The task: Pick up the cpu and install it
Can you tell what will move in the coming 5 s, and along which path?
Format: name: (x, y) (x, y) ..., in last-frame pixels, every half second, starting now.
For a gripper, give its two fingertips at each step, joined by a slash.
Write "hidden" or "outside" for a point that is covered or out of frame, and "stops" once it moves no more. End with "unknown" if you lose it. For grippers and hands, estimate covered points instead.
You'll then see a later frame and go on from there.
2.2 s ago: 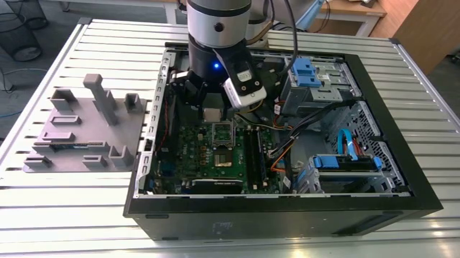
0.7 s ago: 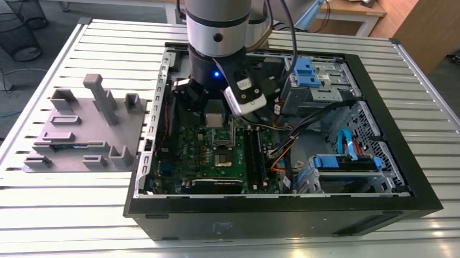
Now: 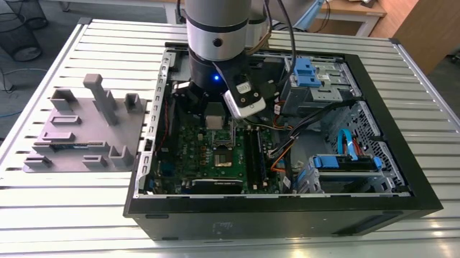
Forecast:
silver square CPU: (213, 123) (214, 124) (215, 125) (216, 125) (216, 126) (216, 127) (217, 127) (218, 128) (219, 131) (220, 134) (220, 136)
gripper: (227, 129)/(208, 130) (227, 131)/(208, 131) (228, 132)/(209, 133) (229, 133)/(210, 133) (229, 133)/(210, 133) (229, 134)/(211, 134) (230, 134)/(211, 135) (231, 136)/(213, 136) (232, 137)/(214, 138) (232, 140)/(214, 140) (233, 142)/(215, 143)

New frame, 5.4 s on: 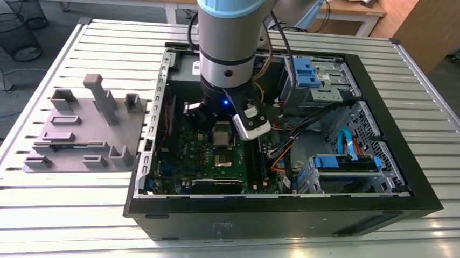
silver square CPU: (221, 138) (222, 140) (222, 142) (222, 143) (222, 143) (222, 144) (222, 145) (222, 146) (222, 148) stops
gripper: (234, 144)/(216, 145) (234, 146)/(217, 147) (235, 148)/(218, 149) (235, 149)/(218, 149) (235, 149)/(218, 149) (235, 149)/(218, 150) (235, 151)/(218, 151) (235, 152)/(218, 152) (235, 154)/(218, 155) stops

